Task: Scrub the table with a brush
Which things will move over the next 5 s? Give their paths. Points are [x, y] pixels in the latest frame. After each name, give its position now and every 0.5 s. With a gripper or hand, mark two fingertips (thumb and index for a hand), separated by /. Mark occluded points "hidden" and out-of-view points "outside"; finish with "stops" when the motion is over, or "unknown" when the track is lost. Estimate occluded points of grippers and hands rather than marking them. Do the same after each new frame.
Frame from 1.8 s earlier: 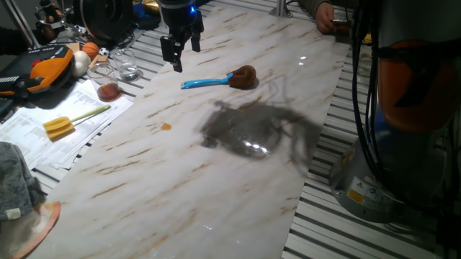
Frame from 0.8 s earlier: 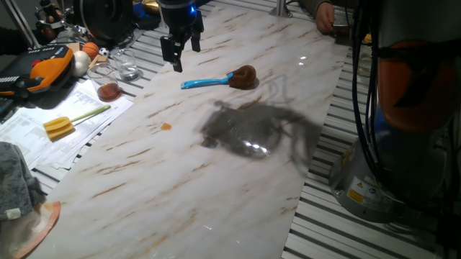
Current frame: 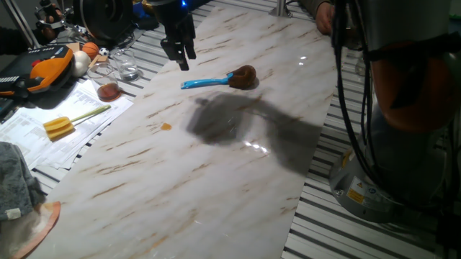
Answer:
gripper: [185, 69]/[192, 59] [188, 67]/[190, 63] [189, 65]/[189, 65] [189, 65]/[189, 65] [189, 65]/[189, 65] [189, 65]/[189, 65] [188, 67]/[189, 63] [193, 70]/[195, 63] [200, 65]/[201, 59] [196, 65]/[198, 59] [196, 67]/[197, 65]

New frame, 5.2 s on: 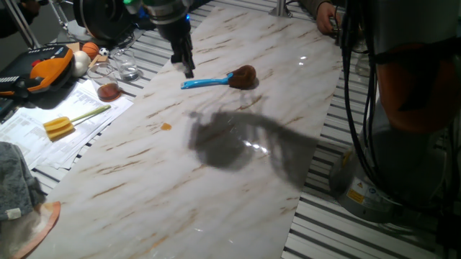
human hand: [339, 25]/[332, 32] [339, 25]/[332, 32] [337, 25]/[331, 32] [337, 25]/[331, 32] [337, 24]/[331, 31] [335, 25]/[331, 32] [331, 27]/[328, 32] [329, 27]/[326, 32] [330, 26]/[327, 32] [333, 24]/[329, 32] [333, 24]/[329, 32]
gripper: [190, 76]/[191, 69] [194, 77]/[195, 70] [195, 76]/[196, 69] [195, 75]/[196, 70] [194, 75]/[196, 70] [192, 72]/[194, 66] [194, 71]/[195, 61] [203, 71]/[204, 62] [203, 77]/[204, 68] stops

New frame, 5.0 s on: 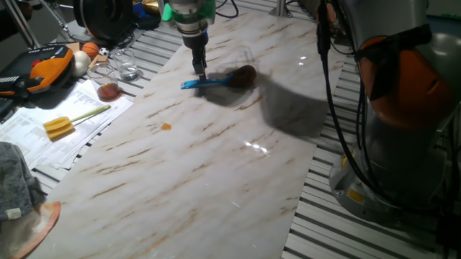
blue-handled brown sponge brush: [224, 79] [224, 79] [224, 79] [225, 80] [225, 82] [224, 87] [222, 92] stops
gripper: [202, 78]/[203, 68] [200, 84]/[201, 74] [203, 83]/[203, 78] [205, 82]/[205, 79] [205, 79]/[206, 77] [203, 82]/[204, 80] [200, 86]/[203, 83] [199, 89]/[203, 84] [199, 90]/[204, 85] [201, 91]/[204, 87] [199, 85]/[201, 82]

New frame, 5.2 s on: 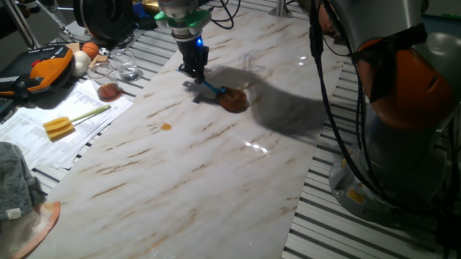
blue-handled brown sponge brush: [220, 92] [215, 94] [212, 94] [207, 97] [203, 100] [200, 102] [200, 106] [202, 111] [204, 110] [199, 110] [188, 110]
gripper: [197, 83]/[200, 80] [194, 83]/[197, 80] [193, 77]/[197, 74] [192, 77]/[196, 76] [191, 77]/[196, 76] [191, 77]/[196, 76] [192, 78]/[197, 77] [192, 85]/[197, 84] [192, 85]/[197, 83] [192, 85]/[197, 84] [182, 86]/[187, 85]

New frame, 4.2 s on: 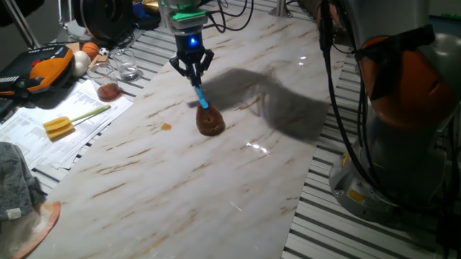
blue-handled brown sponge brush: [205, 109] [194, 110] [183, 110] [173, 109] [166, 108] [173, 108] [175, 113] [169, 112] [175, 108] [172, 116] [169, 110]
gripper: [192, 85]/[197, 83] [192, 85]/[197, 84] [176, 86]/[181, 86] [167, 86]/[172, 86] [162, 86]/[167, 85] [168, 84]/[173, 83] [168, 90]/[173, 90] [162, 89]/[167, 88] [170, 86]/[175, 85] [165, 92]/[170, 92] [163, 88]/[168, 87]

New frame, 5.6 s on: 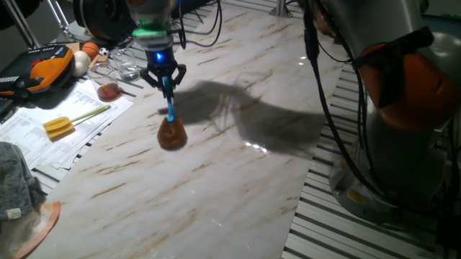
blue-handled brown sponge brush: [171, 122] [179, 126] [178, 117] [167, 115] [169, 111] [172, 115] [171, 116] [171, 121] [169, 130] [169, 119] [171, 114]
gripper: [165, 97]/[170, 96] [169, 103]/[174, 102] [169, 93]/[174, 92] [156, 93]/[161, 92] [160, 90]/[165, 89] [164, 92]/[169, 90] [162, 98]/[167, 97] [163, 91]/[168, 90] [165, 104]/[170, 103] [160, 96]/[165, 95] [164, 97]/[169, 96]

